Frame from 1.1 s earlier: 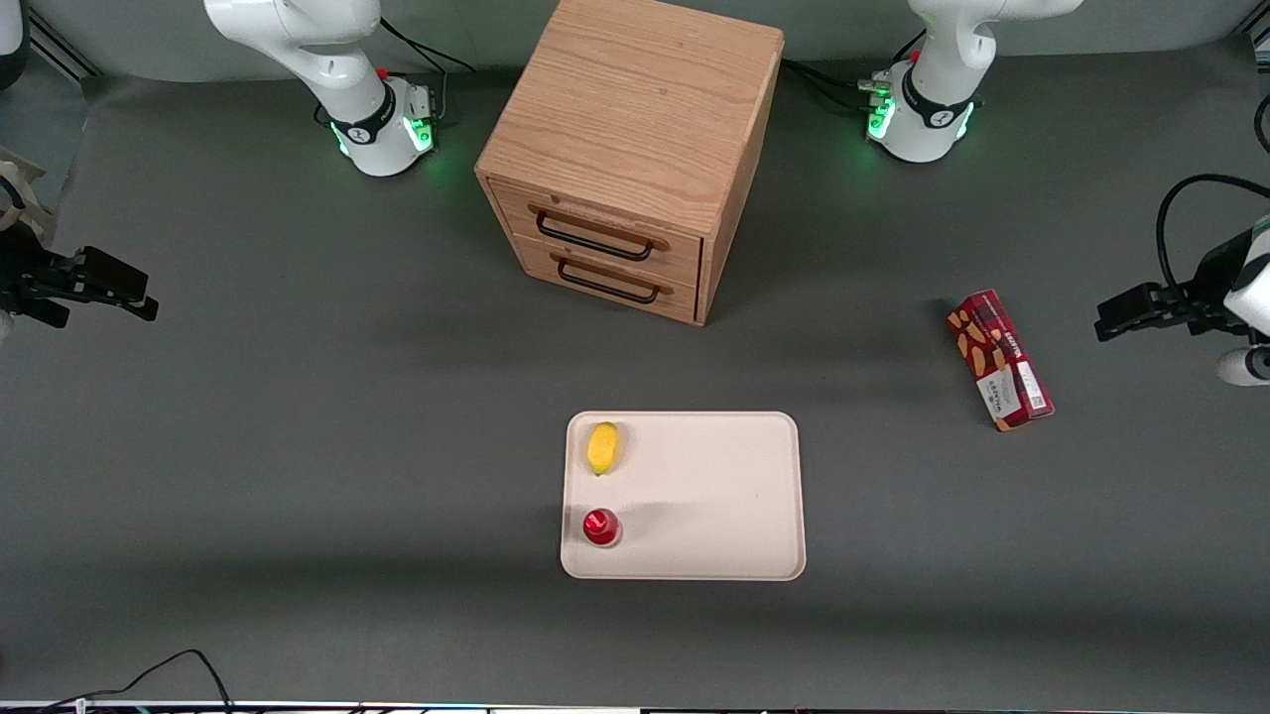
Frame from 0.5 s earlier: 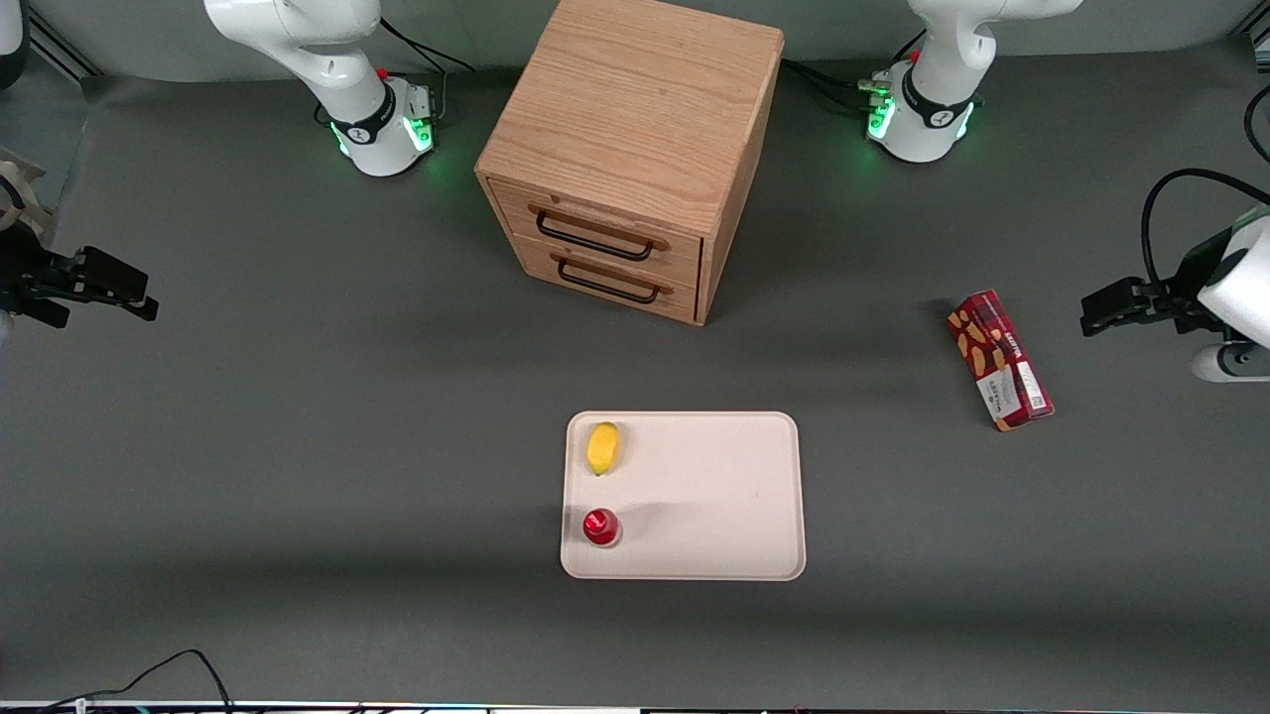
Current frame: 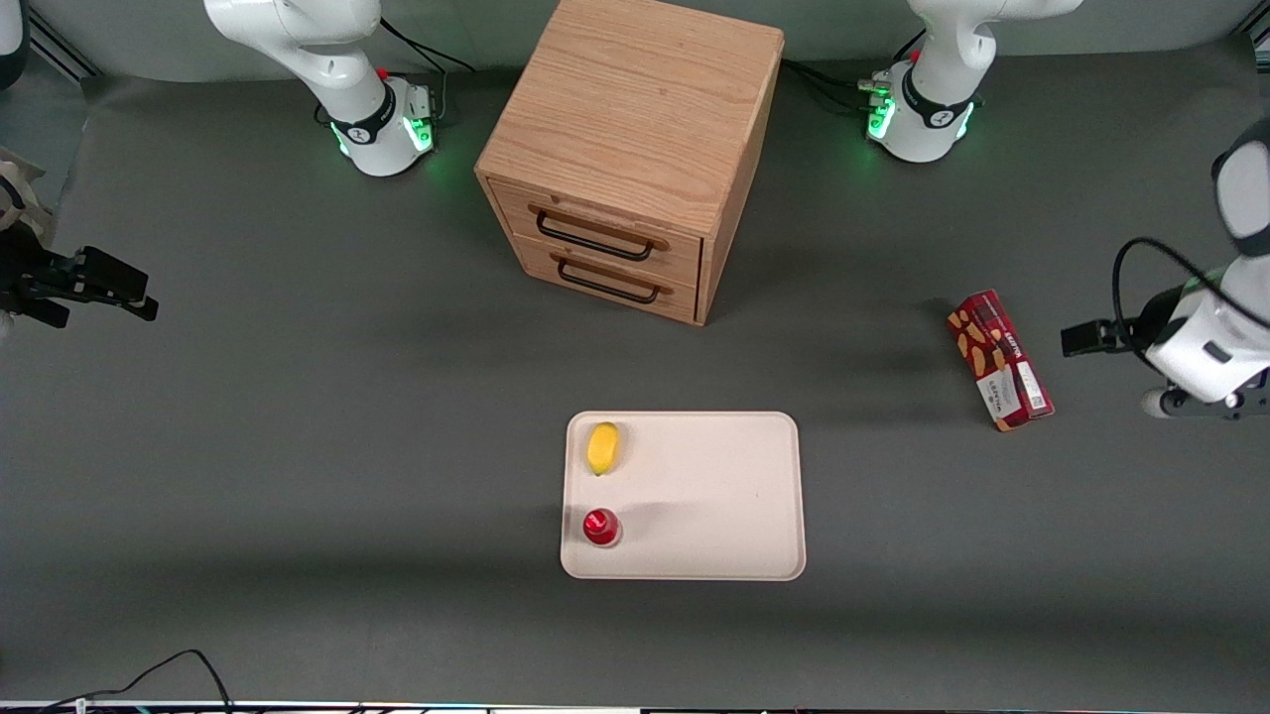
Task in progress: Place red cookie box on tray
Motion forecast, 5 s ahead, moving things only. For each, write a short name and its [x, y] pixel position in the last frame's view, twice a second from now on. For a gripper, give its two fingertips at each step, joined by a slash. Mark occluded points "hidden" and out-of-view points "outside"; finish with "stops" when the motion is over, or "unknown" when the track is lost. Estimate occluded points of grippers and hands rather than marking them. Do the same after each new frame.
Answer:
red cookie box: [1000, 361] [1000, 361] [1000, 360] [1000, 358] [1000, 356] [996, 337] [987, 302] [974, 271] [880, 344] [786, 416] [740, 463]
gripper: [1068, 349]/[1144, 346] [1027, 358]/[1087, 347] [1001, 359]/[1054, 345] [996, 364]/[1034, 353] [1002, 362]/[1011, 359] [1034, 328]/[1043, 326] [1076, 262]/[1087, 261] [967, 271]/[978, 269] [757, 340]/[767, 336] [735, 428]/[744, 425] [742, 475]/[750, 472]

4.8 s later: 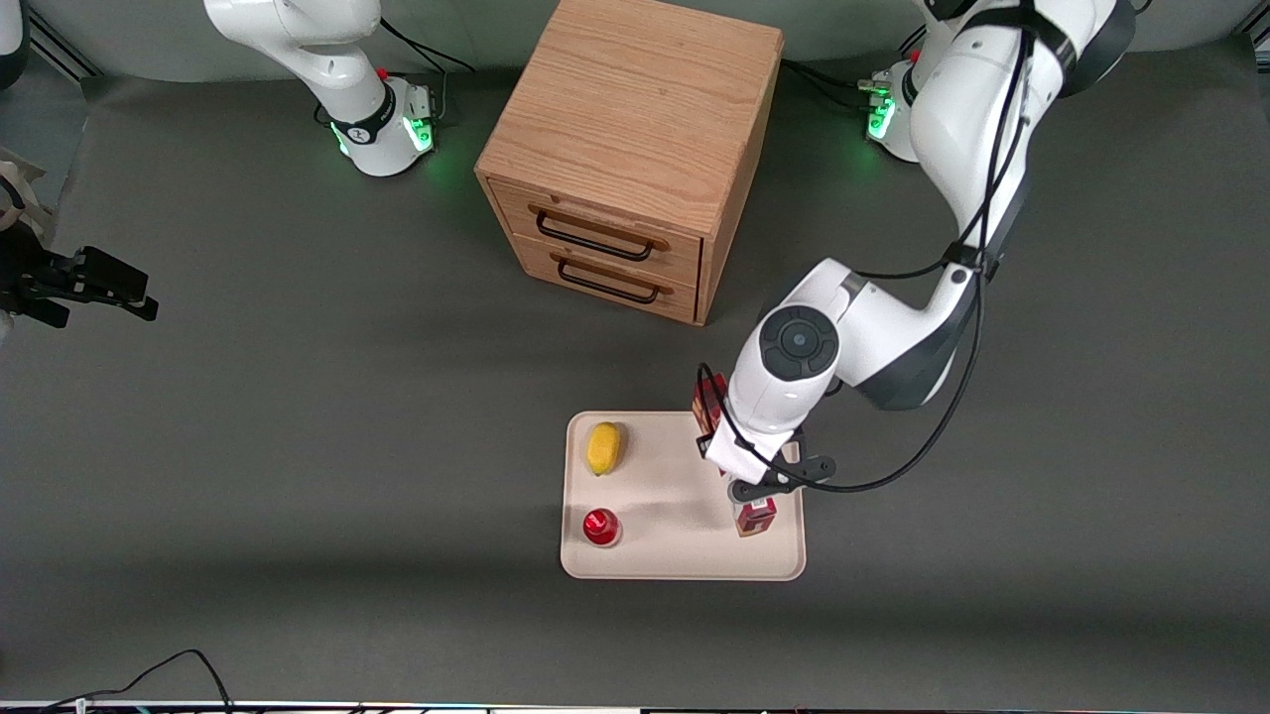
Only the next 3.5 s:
red cookie box: [734, 456] [748, 472] [756, 482] stops
gripper: [733, 457]/[741, 454] [752, 479]/[760, 476] [755, 488]/[763, 486] [740, 487]/[783, 473] [722, 436]/[779, 415] [723, 388]/[788, 366] [836, 315]/[915, 307] [1006, 271]/[1088, 271]

